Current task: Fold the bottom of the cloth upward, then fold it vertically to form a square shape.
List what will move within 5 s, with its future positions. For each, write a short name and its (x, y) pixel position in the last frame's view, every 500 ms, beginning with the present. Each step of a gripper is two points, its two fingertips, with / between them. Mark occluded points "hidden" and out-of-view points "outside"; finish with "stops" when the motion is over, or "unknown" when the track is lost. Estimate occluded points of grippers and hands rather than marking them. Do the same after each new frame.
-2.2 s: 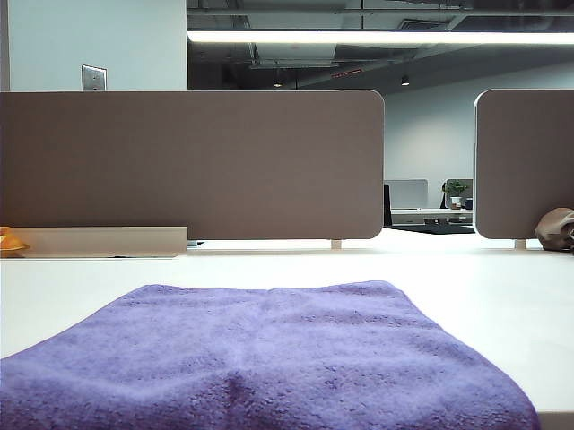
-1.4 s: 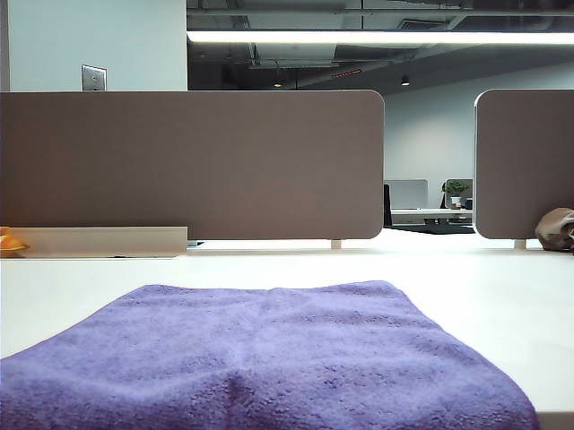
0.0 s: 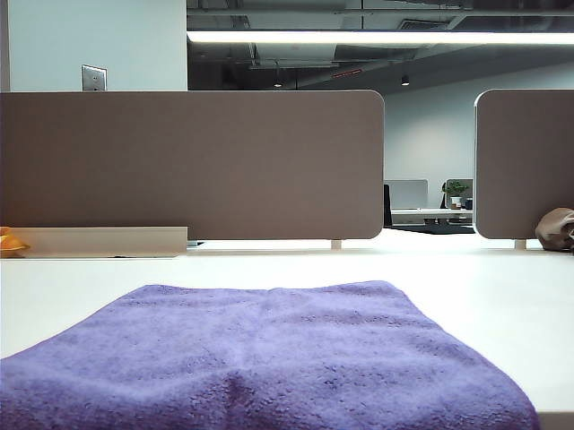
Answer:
robot's right gripper: outside outside outside outside outside outside (525, 91)/(535, 101) (568, 286)/outside (514, 285)/(569, 323) (503, 341)/(560, 378) (502, 345)/(560, 382)

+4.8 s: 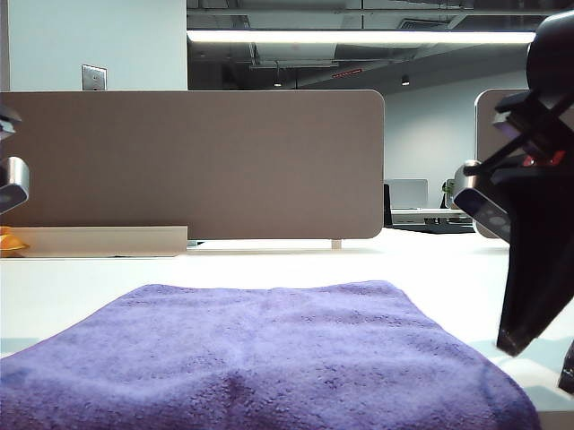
purple cloth: (260, 360) (260, 360) (260, 360) (260, 360) (261, 360) (262, 360) (263, 359) (265, 351) (266, 310) (259, 276) (254, 272)
robot's left gripper: outside outside outside outside outside/(5, 404) (28, 386)/(35, 381) (38, 379)/(44, 373) (101, 314)/(106, 308) (139, 236)/(144, 231) (135, 211)/(138, 208) (114, 226)/(115, 225)
robot's right gripper: (503, 346)/(561, 383) (501, 354)/(560, 392) (499, 370)/(558, 409) (482, 360)/(540, 399) (452, 339)/(508, 379) (450, 336)/(507, 378) (481, 359)/(489, 365) (432, 319)/(434, 320) (411, 236)/(413, 238) (385, 194)/(386, 195) (365, 199)/(366, 200)

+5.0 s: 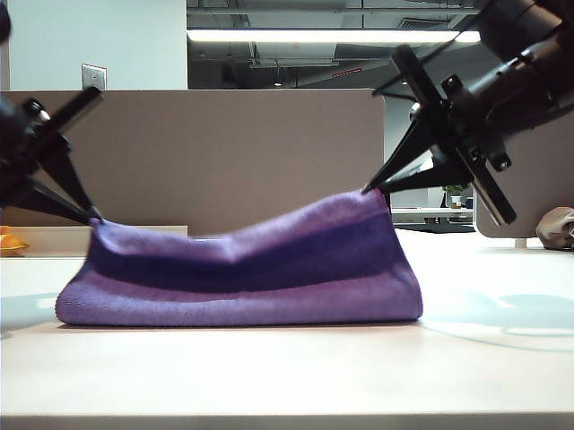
purple cloth: (254, 271) (260, 285) (264, 293) (265, 291) (267, 287) (266, 287) (238, 283) (228, 282) (229, 282) (239, 278) (244, 280)
robot's left gripper: (109, 224)/(111, 222) (130, 240)/(132, 239) (112, 269)/(122, 260) (114, 269)/(128, 256) (108, 300)/(123, 288) (138, 283)/(141, 280) (175, 214)/(176, 212) (179, 206)/(180, 205) (181, 204)/(182, 203) (176, 209)/(177, 207) (163, 223)/(167, 217)
robot's right gripper: (364, 196)/(365, 197) (398, 231)/(398, 232) (390, 246)/(391, 247) (360, 199)/(392, 248) (349, 172)/(375, 224) (349, 174)/(376, 226) (359, 203)/(397, 259) (372, 232)/(416, 286) (351, 248)/(387, 297) (348, 236)/(351, 242) (335, 194)/(356, 236)

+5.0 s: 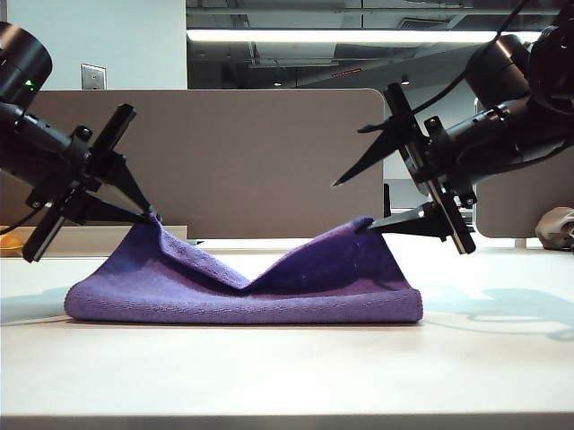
purple cloth: (245, 280) (255, 283) (254, 284) (252, 285) (248, 292) (247, 295) (247, 295) (246, 295) (243, 295) (236, 295) (265, 295)
robot's left gripper: (164, 224)/(166, 219) (144, 274)/(153, 263) (151, 250)/(159, 240) (149, 223)/(157, 213) (166, 225)/(173, 214) (141, 280)/(151, 269) (131, 293)/(141, 283) (126, 300)/(137, 289) (123, 293)/(134, 283) (122, 294)/(134, 283) (120, 268)/(121, 267)
robot's right gripper: (334, 190)/(356, 234) (346, 167)/(363, 208) (346, 175)/(365, 218) (349, 178)/(373, 226) (359, 172)/(383, 218) (375, 225)/(413, 273) (402, 249)/(454, 295) (373, 276)/(428, 323) (368, 284)/(414, 326) (378, 301)/(378, 301) (394, 263)/(395, 264)

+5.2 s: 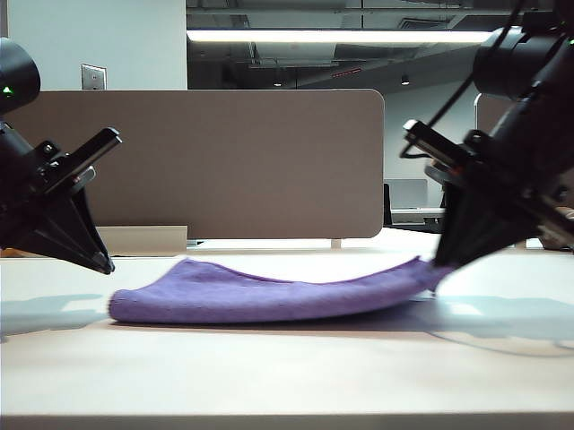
purple cloth: (276, 295) (319, 291) (309, 295) (278, 291) (241, 293) (231, 305) stops
robot's left gripper: (118, 271)/(119, 270) (119, 242)/(120, 241) (108, 199)/(110, 198) (91, 162)/(93, 161) (73, 135)/(75, 133) (70, 131)/(71, 130) (46, 69)/(47, 67) outside outside outside outside
robot's right gripper: (431, 276)/(432, 277) (485, 244)/(486, 245) (414, 231)/(415, 232) (270, 226)/(271, 227) (200, 237)/(202, 237) (151, 212)/(198, 235) (225, 134)/(225, 134) outside outside outside (537, 159)/(537, 159)

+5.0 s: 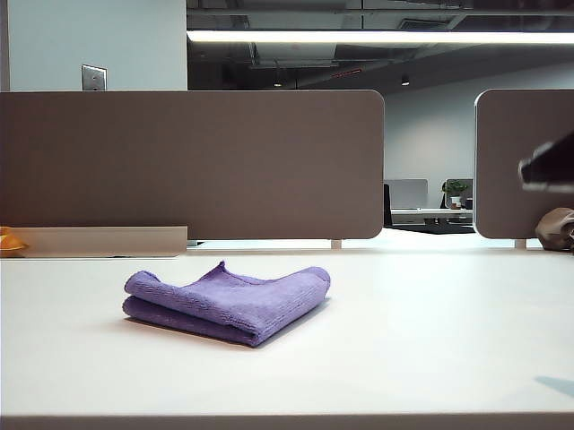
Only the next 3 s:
robot's right gripper: (535, 165)/(535, 166) (519, 188)/(519, 188) (536, 235)/(536, 235) (536, 235)/(536, 235) (535, 197)/(536, 198) outside outside

